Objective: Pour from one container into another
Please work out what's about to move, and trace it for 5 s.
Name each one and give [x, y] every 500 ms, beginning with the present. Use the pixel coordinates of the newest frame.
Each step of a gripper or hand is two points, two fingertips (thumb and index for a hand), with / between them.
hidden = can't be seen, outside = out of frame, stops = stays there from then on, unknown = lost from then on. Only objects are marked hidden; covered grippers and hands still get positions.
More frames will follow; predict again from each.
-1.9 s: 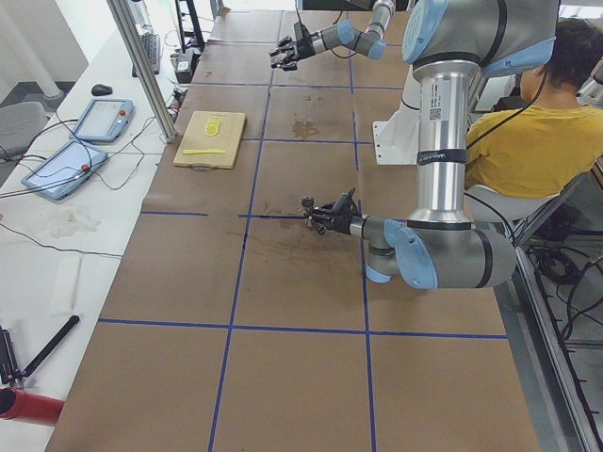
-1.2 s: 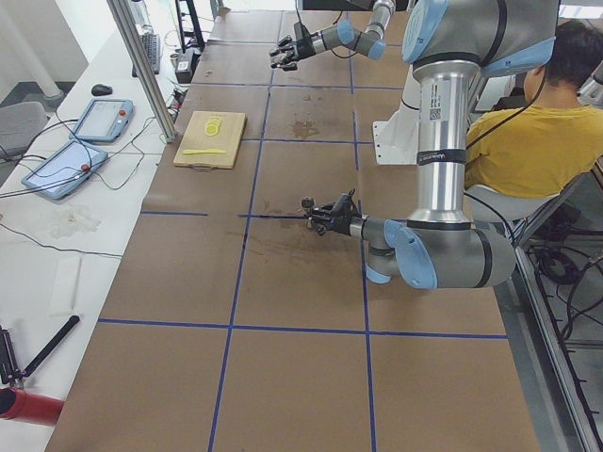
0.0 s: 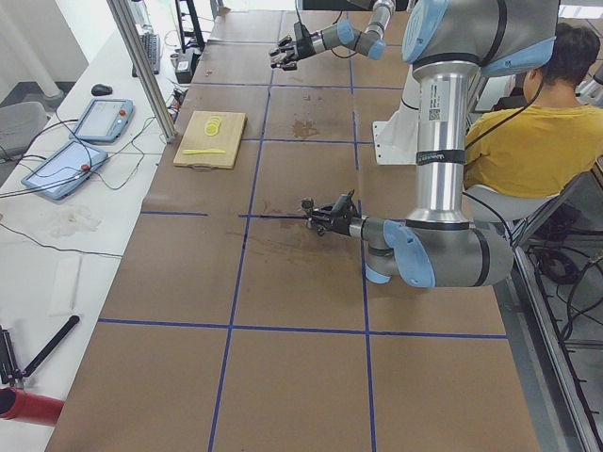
hand of person in yellow shirt on the right: outside outside outside outside [566, 93]/[550, 89] [568, 108]/[554, 108] [572, 113]/[560, 111] [575, 117]/[566, 115] [577, 120]/[569, 117] outside outside
robot's left gripper: [305, 216]/[307, 212] [305, 216]/[307, 212] [304, 217]/[307, 213] [304, 218]/[308, 212] [303, 222]/[313, 207] [303, 223]/[315, 205] [302, 215]/[315, 198] [301, 212]/[314, 195] [299, 209]/[312, 191] [294, 205]/[309, 188] [275, 201]/[294, 187]

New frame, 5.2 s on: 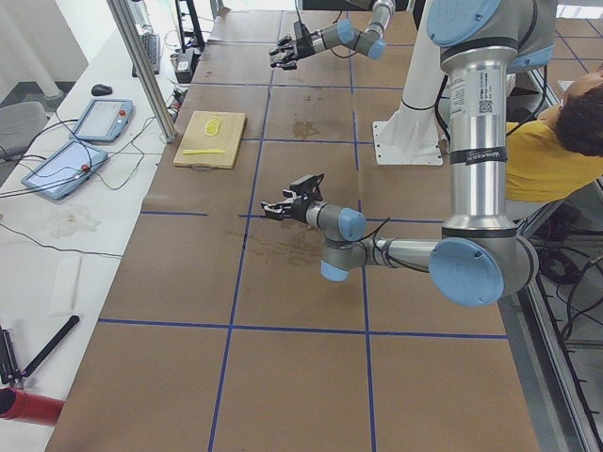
small clear glass cup: [276, 56] [276, 56] [276, 56] [276, 56] [276, 56] [276, 56] [276, 56] [276, 56] [279, 57] [284, 58] [295, 62]
robot's left gripper: [262, 204]/[282, 194] [230, 218]/[254, 211] [190, 238]/[216, 231] [148, 266]/[177, 255] [175, 310]/[199, 291] [226, 335]/[243, 308] [246, 336]/[255, 304] [263, 333]/[271, 301] stops
robot's right gripper: [268, 66]/[266, 55] [268, 66]/[266, 56] [268, 66]/[267, 56] [268, 67]/[267, 56] [269, 67]/[267, 57] [269, 67]/[267, 57] [269, 67]/[267, 57] [268, 66]/[267, 56] [270, 68]/[269, 59] [277, 67]/[276, 59] [289, 69]/[288, 63]

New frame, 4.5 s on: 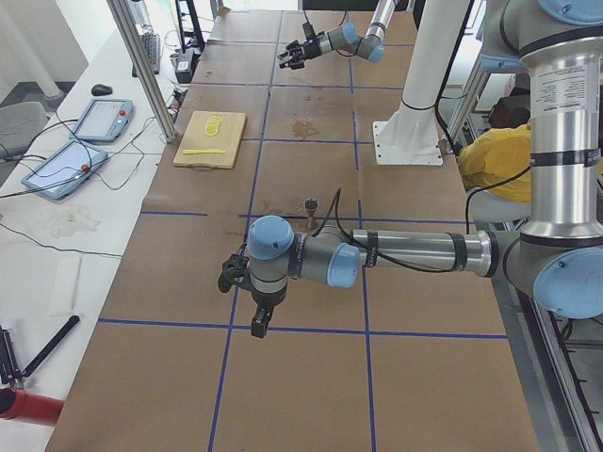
small clear glass cup: [284, 57] [295, 62] [305, 66] [309, 70] [313, 73] [316, 76] stops
robot's right gripper: [277, 67]/[275, 59] [288, 69]/[288, 62] [299, 74]/[298, 68] [308, 78]/[307, 73] stops

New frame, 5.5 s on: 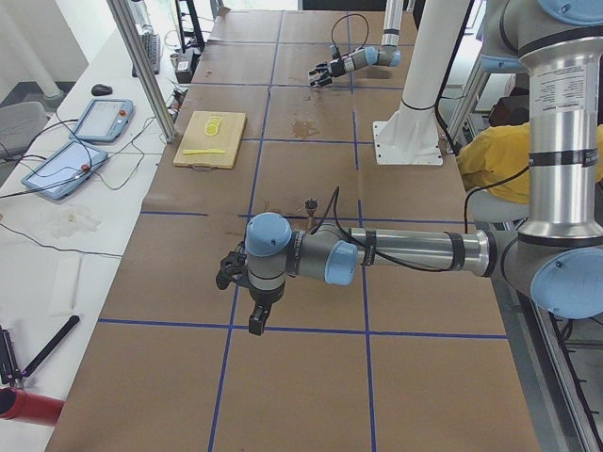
robot's right gripper: [308, 85]/[306, 77] [307, 85]/[306, 75] [302, 79]/[301, 68] [296, 73]/[295, 63] [281, 65]/[280, 55] [272, 45]/[270, 35] [280, 21]/[278, 12] [294, 9]/[293, 2] [313, 11]/[313, 4] [316, 10]/[317, 3] [318, 11]/[318, 4]

